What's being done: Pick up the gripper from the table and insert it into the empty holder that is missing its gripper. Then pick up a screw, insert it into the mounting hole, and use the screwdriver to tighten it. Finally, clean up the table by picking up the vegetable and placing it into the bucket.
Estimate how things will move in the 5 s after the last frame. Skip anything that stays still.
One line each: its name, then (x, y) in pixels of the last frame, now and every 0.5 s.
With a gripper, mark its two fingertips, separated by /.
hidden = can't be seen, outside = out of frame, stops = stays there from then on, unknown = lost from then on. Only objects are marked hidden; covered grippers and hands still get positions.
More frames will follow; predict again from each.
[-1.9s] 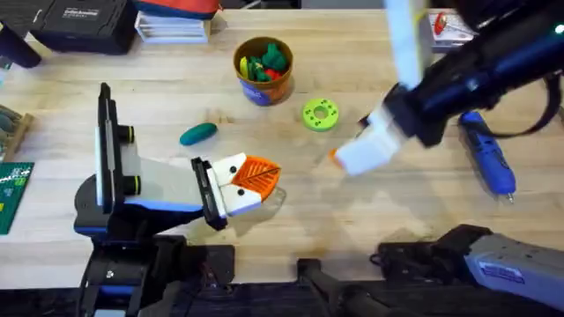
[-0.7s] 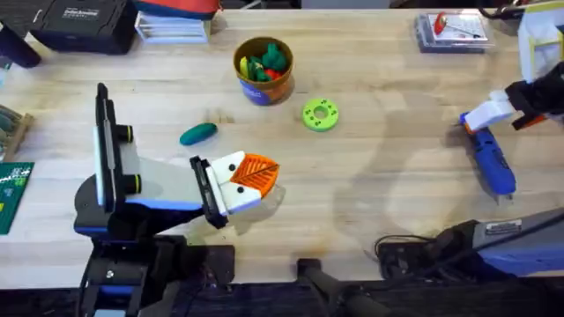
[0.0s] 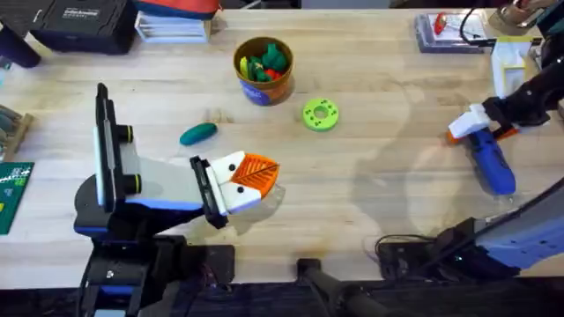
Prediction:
blue electric screwdriver: (487, 154) (483, 155) (479, 156) (461, 120) (442, 85) (374, 42) (293, 40) (228, 69) (227, 72) (226, 76) (228, 79)
right gripper: (449, 141)/(496, 139) (455, 139)/(493, 141) (460, 137)/(490, 143) (445, 101)/(469, 99) (430, 64)/(448, 56) (363, 26)/(388, 12) (273, 25)/(300, 4) (199, 63)/(220, 40) (198, 66)/(219, 42) (196, 68)/(218, 44) (199, 70)/(220, 46)

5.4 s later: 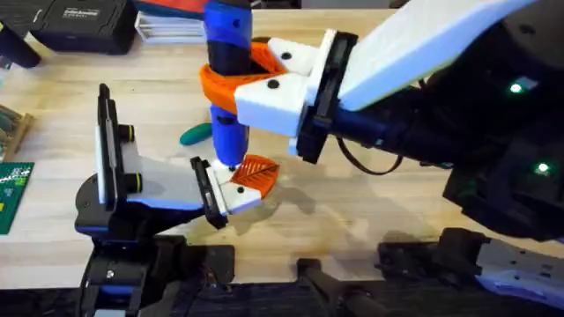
blue electric screwdriver: (229, 82) (252, 52) (271, 28) hidden hidden hidden (393, 93) stops
left gripper: (279, 164)/(279, 166) (279, 164)/(279, 166) (279, 164)/(279, 166) (279, 163)/(279, 166) (279, 163)/(279, 166) (276, 160)/(281, 170) (271, 151)/(285, 179) (258, 133)/(286, 177) (227, 114)/(262, 137) (211, 112)/(227, 121) (198, 119)/(220, 142)
right gripper: (202, 71)/(221, 48) (229, 36)/(250, 22) (259, 15)/(281, 6) (300, 52)/(321, 33) (342, 90)/(361, 61) (367, 113)/(386, 78) (361, 116)/(385, 80) (331, 121)/(365, 91) (310, 123)/(342, 103) (302, 120)/(333, 102) (306, 122)/(336, 103)

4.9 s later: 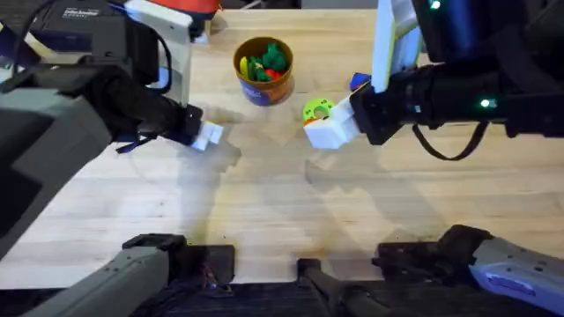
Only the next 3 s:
green toy cucumber: hidden (198, 134) (198, 134) (196, 132) (206, 42) (254, 48) (256, 60)
left gripper: (198, 119)/(220, 141) (195, 122)/(220, 148) (194, 122)/(222, 151) (190, 129)/(205, 138) (199, 39)/(216, 44) (243, 45)/(264, 42) (232, 63)/(276, 40)

